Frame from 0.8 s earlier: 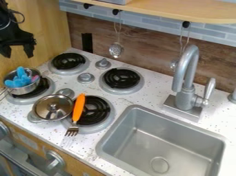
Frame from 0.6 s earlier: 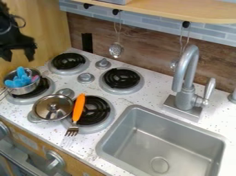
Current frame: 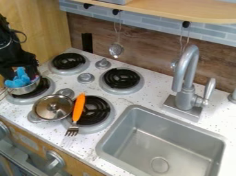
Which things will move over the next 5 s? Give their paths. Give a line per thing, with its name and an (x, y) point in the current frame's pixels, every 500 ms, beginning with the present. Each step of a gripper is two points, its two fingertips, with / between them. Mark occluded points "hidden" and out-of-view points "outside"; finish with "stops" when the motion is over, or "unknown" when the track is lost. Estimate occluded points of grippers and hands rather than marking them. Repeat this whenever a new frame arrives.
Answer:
orange-handled fork: (76, 115) (76, 115) (76, 115) (76, 115) (76, 115) (76, 115) (75, 115) (77, 111) (88, 101) (116, 92) (134, 97)
black robot gripper: (11, 80)/(33, 79) (10, 84)/(32, 83) (11, 87)/(36, 87) (30, 91)/(54, 91) (46, 97)/(69, 97) (57, 106)/(79, 105) (69, 115)/(89, 113) (73, 108)/(87, 107) (85, 98)/(98, 98) (114, 89)/(126, 90) (131, 96)/(143, 97)

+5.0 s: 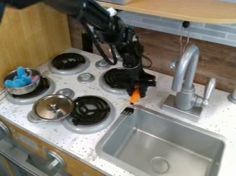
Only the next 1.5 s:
orange-handled fork: (134, 97) (133, 101) (134, 101) (135, 102)
black robot gripper: (131, 96)/(143, 97) (130, 100)/(142, 102) (129, 102)/(143, 105) (127, 103)/(143, 107)

